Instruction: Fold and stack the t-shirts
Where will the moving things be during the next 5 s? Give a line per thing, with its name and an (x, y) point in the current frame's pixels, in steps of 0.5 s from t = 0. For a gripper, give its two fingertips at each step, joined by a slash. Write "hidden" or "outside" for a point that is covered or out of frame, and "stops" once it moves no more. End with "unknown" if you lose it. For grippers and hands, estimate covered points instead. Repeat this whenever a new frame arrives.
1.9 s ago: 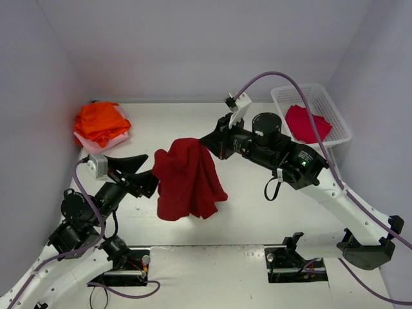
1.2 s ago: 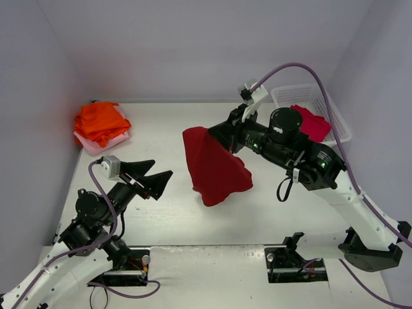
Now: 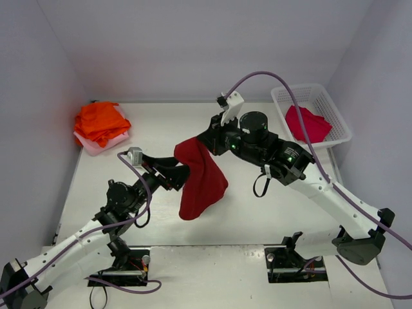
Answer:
dark red t-shirt: (201, 177) (203, 173) (194, 179) (181, 189) (177, 191) (179, 187) (183, 182) (187, 176) (229, 155) (217, 146) (224, 149)
robot's left gripper: (181, 157)/(192, 163) (190, 159)/(195, 161) (187, 159)/(187, 159) (170, 162)/(170, 162) (171, 162)/(171, 162) (169, 160)/(169, 160) (168, 158)/(168, 158) (168, 162)/(168, 162) (180, 161)/(189, 167) (193, 162)/(202, 166) (196, 161)/(205, 165)
robot's right gripper: (197, 137)/(197, 137) (196, 136)/(196, 136) (196, 135)/(196, 135) (221, 138)/(221, 138) (224, 149)/(225, 148) (196, 163)/(209, 157) (188, 170)/(191, 168) (202, 145)/(202, 145) (220, 119)/(220, 119) (227, 105)/(227, 105) (226, 106)/(226, 106)

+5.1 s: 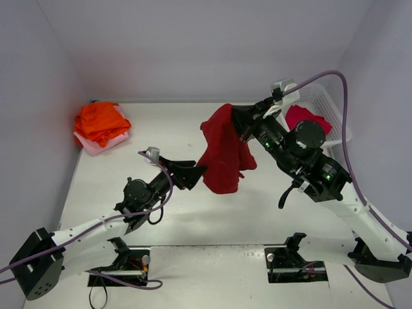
dark red t-shirt: (225, 149) (223, 151) (218, 153) (226, 165) (221, 177) (202, 185) (182, 193) (177, 197) stops
robot's left gripper: (196, 161)/(204, 165) (201, 164)/(210, 167) (205, 164)/(205, 164) (181, 157)/(181, 157) (171, 157)/(171, 157) (153, 145)/(153, 145) (147, 142)/(147, 142) (145, 147)/(145, 147) (146, 152)/(146, 152) (145, 153)/(145, 153) (141, 153)/(141, 153)
robot's right gripper: (226, 107)/(226, 107) (224, 114)/(224, 114) (223, 117)/(223, 117) (250, 131)/(250, 131) (245, 154)/(245, 154) (238, 181)/(239, 180) (226, 200)/(241, 193) (206, 176)/(220, 169) (168, 154)/(177, 148) (166, 152)/(174, 145) (164, 162)/(172, 156)

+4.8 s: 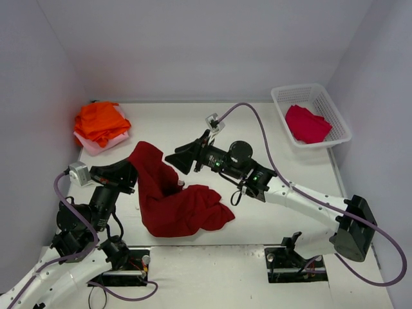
dark red t-shirt: (178, 200) (178, 199) (178, 199) (178, 200) (178, 200) (178, 200) (179, 201) (186, 201) (198, 201) (206, 206) (204, 207)
robot's left gripper: (141, 153)/(141, 153) (140, 152)/(140, 152) (140, 152)/(140, 152) (140, 155)/(140, 155) (139, 155)/(139, 155) (140, 159)/(140, 159) (132, 164)/(142, 166) (156, 161)/(169, 167) (178, 141)/(187, 153) (194, 140)/(194, 152) (196, 155)/(191, 171)
robot's right gripper: (167, 158)/(174, 152) (160, 165)/(167, 159) (158, 166)/(164, 160) (152, 165)/(158, 160) (153, 162)/(153, 162) (152, 157)/(152, 157) (162, 146)/(162, 146) (181, 144)/(181, 144) (220, 153)/(220, 153) (219, 157)/(219, 157) (212, 156)/(212, 156)

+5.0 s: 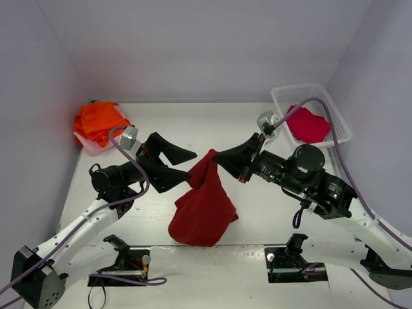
dark red t-shirt: (203, 207) (202, 207) (202, 207) (203, 208) (202, 207) (200, 201) (190, 198) (174, 195) (167, 196) (158, 197) (152, 198)
robot's left gripper: (196, 155)/(191, 171) (207, 158)/(204, 171) (210, 154)/(207, 167) (207, 156)/(206, 162) (206, 158)/(206, 158) (184, 145)/(184, 145) (166, 140)/(166, 140) (132, 135)/(132, 135) (119, 140)/(119, 140) (99, 146)/(99, 146) (91, 149)/(91, 149)
robot's right gripper: (212, 156)/(212, 156) (203, 156)/(203, 156) (203, 159)/(203, 159) (212, 159)/(212, 159) (211, 159)/(211, 159) (212, 161)/(212, 161) (198, 175)/(212, 160) (200, 185)/(217, 175) (203, 181)/(222, 178) (207, 184)/(223, 184) (200, 189)/(212, 190)

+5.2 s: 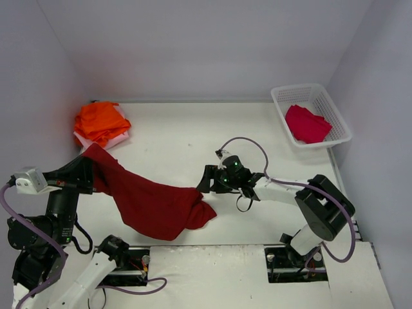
dark red t-shirt: (149, 198) (150, 198) (150, 198) (150, 198) (152, 197) (164, 181) (168, 168) (167, 175) (164, 189) (165, 197) (175, 189)
robot's left gripper: (91, 149)/(91, 149) (93, 150)/(93, 150) (93, 150)/(93, 150) (95, 150)/(95, 150) (92, 153)/(92, 153) (91, 155)/(91, 155) (80, 157)/(80, 157) (42, 165)/(42, 165) (31, 172)/(31, 172) (66, 155)/(66, 155) (54, 134)/(54, 134)
robot's right gripper: (198, 191)/(209, 191) (191, 189)/(195, 189) (190, 191)/(196, 190) (195, 193)/(195, 193) (203, 184)/(203, 184) (205, 141)/(205, 141) (240, 116)/(240, 116) (286, 137)/(286, 137) (272, 160)/(272, 160) (263, 165)/(263, 165) (286, 154)/(286, 154)

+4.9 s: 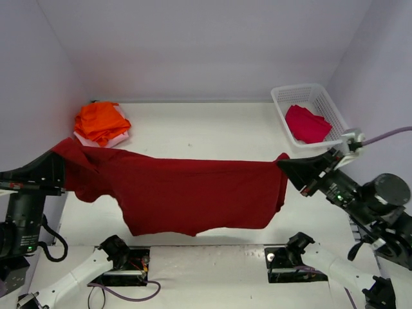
dark red t-shirt: (176, 190) (170, 184) (162, 193) (161, 207) (161, 204) (175, 197) (194, 185) (192, 179) (192, 174) (194, 171) (195, 172)
robot's left gripper: (65, 142)/(65, 142) (44, 132)/(44, 132) (6, 143)/(6, 143) outside outside (72, 127)/(72, 127) (136, 114)/(136, 114) (133, 102)/(133, 102) (136, 103)/(136, 103) (139, 102)/(139, 102) (145, 106)/(145, 106)
robot's right gripper: (276, 158)/(276, 158) (288, 158)/(288, 158) (306, 164)/(306, 164) (312, 169)/(312, 169) (309, 169)/(309, 169) (286, 158)/(286, 158) (263, 149)/(263, 149) (255, 140)/(255, 140) (250, 132)/(250, 132) (257, 127)/(257, 127) (251, 122)/(251, 122)

